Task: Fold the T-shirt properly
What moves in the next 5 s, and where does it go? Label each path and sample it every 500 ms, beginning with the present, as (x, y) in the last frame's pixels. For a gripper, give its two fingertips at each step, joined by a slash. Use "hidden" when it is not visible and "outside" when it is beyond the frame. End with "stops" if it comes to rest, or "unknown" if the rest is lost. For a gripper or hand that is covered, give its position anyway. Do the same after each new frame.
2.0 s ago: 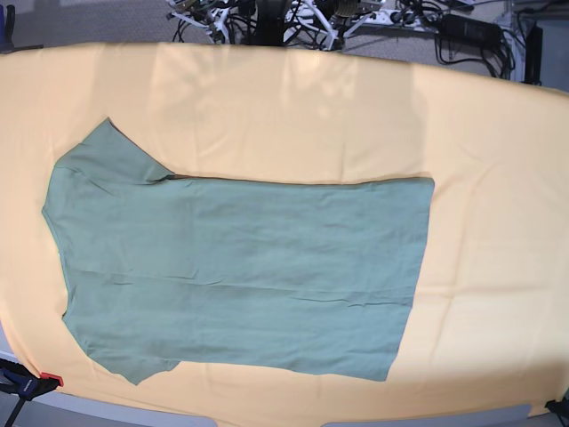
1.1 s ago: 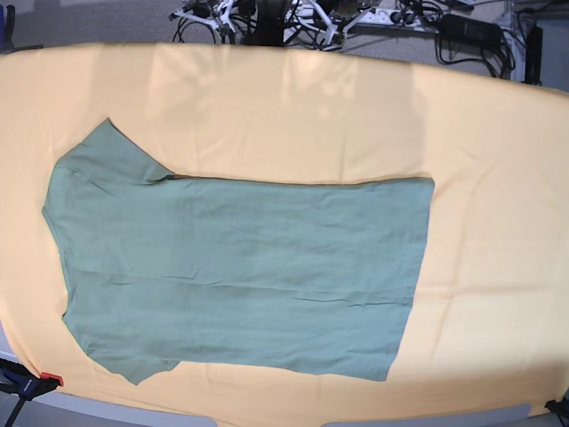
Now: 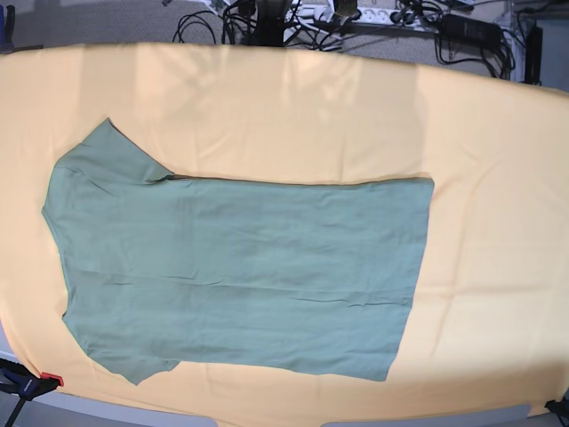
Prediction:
green T-shirt: (228, 265) (228, 265) (228, 265) (228, 265) (228, 265) (228, 265) (228, 265) (227, 266) (227, 266) (226, 268) (224, 239)
robot's left gripper: outside outside (390, 1)/(390, 0) (405, 16)/(405, 16) (441, 111)/(441, 110) (442, 178)/(436, 165) (416, 210)/(411, 180) (412, 198)/(412, 197) (414, 202)/(414, 200) (411, 209)/(411, 207) (416, 166)/(417, 164)
robot's right gripper: outside outside outside outside (89, 81)/(87, 82) (119, 143)/(118, 144) (123, 127)/(97, 146) (126, 124)/(103, 144) (117, 129)/(96, 148) (113, 131)/(112, 133) (96, 108)/(94, 110)

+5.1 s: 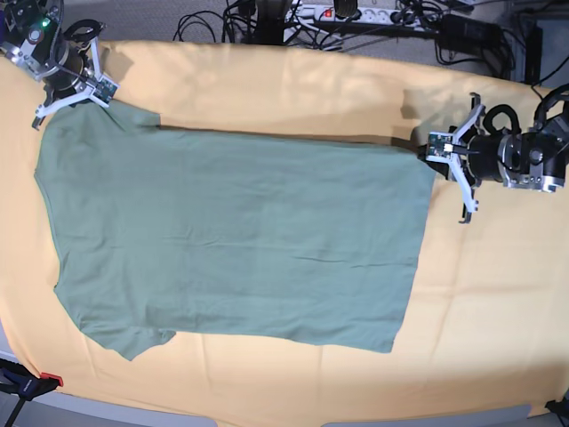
green T-shirt: (223, 231) (224, 186) (225, 184) (226, 182) (226, 196) stops
robot's left gripper: (421, 160)/(421, 158) (426, 100)/(427, 98) (427, 77)/(427, 75) (399, 122)/(399, 120) (414, 170)/(414, 169) (405, 188)/(405, 186) (415, 200)/(412, 171) (427, 159)/(431, 130) (422, 157)/(425, 128) stops
robot's right gripper: (92, 98)/(91, 100) (93, 49)/(91, 51) (93, 45)/(92, 47) (91, 110)/(89, 112) (76, 150)/(74, 152) (72, 158)/(70, 159) (79, 148)/(59, 166) (77, 103)/(60, 124) (57, 98)/(42, 119) (49, 78)/(36, 100) (52, 100)/(37, 121)

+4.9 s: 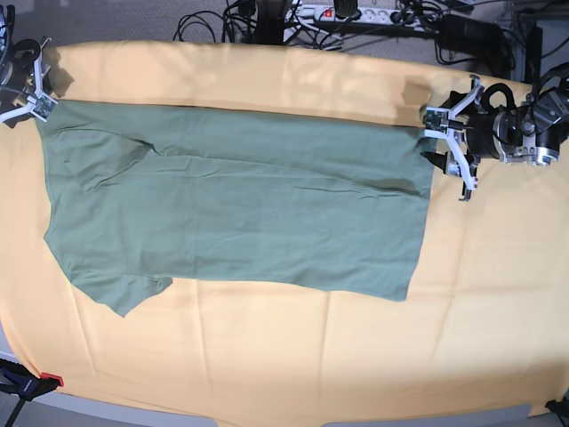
green T-shirt: (226, 199) (226, 199) (226, 199) (226, 199) (226, 199) (225, 201) (225, 202) (225, 201) (225, 200) (227, 184) (228, 155)
robot's left gripper: (422, 157)/(425, 128) (422, 157)/(425, 128) (421, 157)/(424, 127) (421, 154)/(424, 124) (421, 143)/(428, 115) (418, 164)/(422, 136) (416, 171)/(419, 147) (411, 169)/(415, 142) (415, 153)/(416, 151) (428, 135)/(429, 132) (433, 104)/(434, 102)
robot's right gripper: (53, 96)/(38, 117) (55, 105)/(40, 125) (56, 100)/(42, 120) (42, 118)/(41, 120) (43, 118)/(41, 120) (42, 118)/(41, 120) (42, 118)/(41, 120) (42, 117)/(40, 119) (44, 115)/(42, 117) (49, 98)/(48, 101) (43, 55)/(42, 57)

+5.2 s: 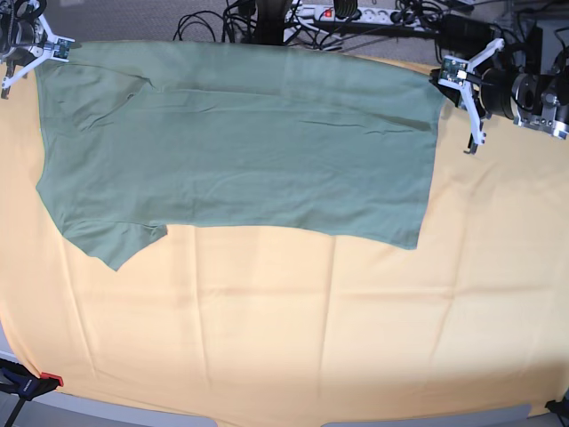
green T-shirt: (229, 142) (229, 141) (229, 141) (229, 141) (229, 141) (229, 141) (229, 141) (230, 142) (230, 142) (230, 144) (234, 167)
robot's left gripper: (432, 83)/(433, 80) (433, 75)/(433, 71) (434, 112)/(439, 82) (446, 197)/(439, 167) (451, 235)/(437, 223) (401, 222)/(389, 213) (391, 227)/(390, 227) (390, 228)/(389, 227) (390, 228)/(389, 227) (389, 229)/(389, 228) (391, 249)/(391, 249)
robot's right gripper: (42, 48)/(41, 51) (43, 45)/(41, 51) (60, 37)/(48, 67) (35, 95)/(16, 125) (33, 102)/(12, 131) (34, 105)/(13, 133) (13, 174)/outside (40, 230)/(21, 230) (61, 252)/(49, 242) (88, 243)/(81, 237) (75, 264)/(74, 263)

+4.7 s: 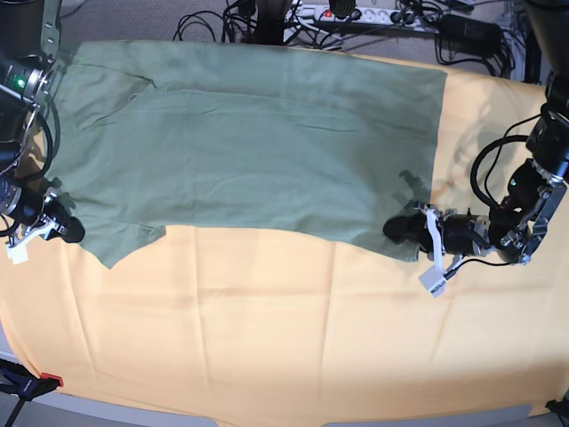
green T-shirt: (230, 145) (237, 181) (241, 202) (242, 197) (242, 188) (241, 180) (240, 177) (238, 174) (236, 171) stops
robot's left gripper: (388, 234)/(387, 233) (399, 268)/(398, 267) (390, 291)/(389, 290) (392, 263)/(391, 262) (418, 243)/(417, 243) (421, 256)/(421, 255) (409, 277)/(409, 276) (402, 262)/(402, 261) (409, 218)/(408, 217) (405, 200)/(404, 200) (406, 194)/(397, 173)
robot's right gripper: (79, 243)/(78, 242) (70, 286)/(69, 285) (77, 310)/(75, 309) (96, 259)/(94, 259) (92, 245)/(91, 246) (81, 256)/(79, 257) (72, 271)/(70, 271) (70, 272)/(68, 273) (77, 253)/(76, 253) (79, 241)/(76, 242) (96, 258)/(74, 263)

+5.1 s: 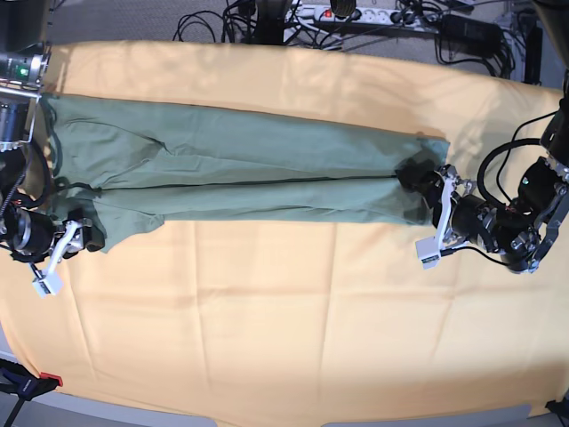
robot's left gripper: (411, 198)/(401, 177) (412, 199)/(402, 178) (416, 199)/(405, 178) (420, 210)/(409, 190) (431, 252)/(417, 233) (434, 258)/(421, 239) (486, 295)/(470, 281) (537, 310)/(520, 299) (545, 291)/(528, 283) (517, 223)/(502, 220) (460, 190)/(445, 188)
robot's right gripper: (103, 254)/(79, 260) (119, 246)/(104, 248) (114, 250)/(114, 250) (121, 214)/(121, 214) (110, 181)/(109, 181) (100, 184)/(88, 195) (81, 215)/(81, 215) (101, 215)/(100, 216) (106, 169)/(105, 169) (113, 171)/(113, 171) (113, 171)/(113, 172)

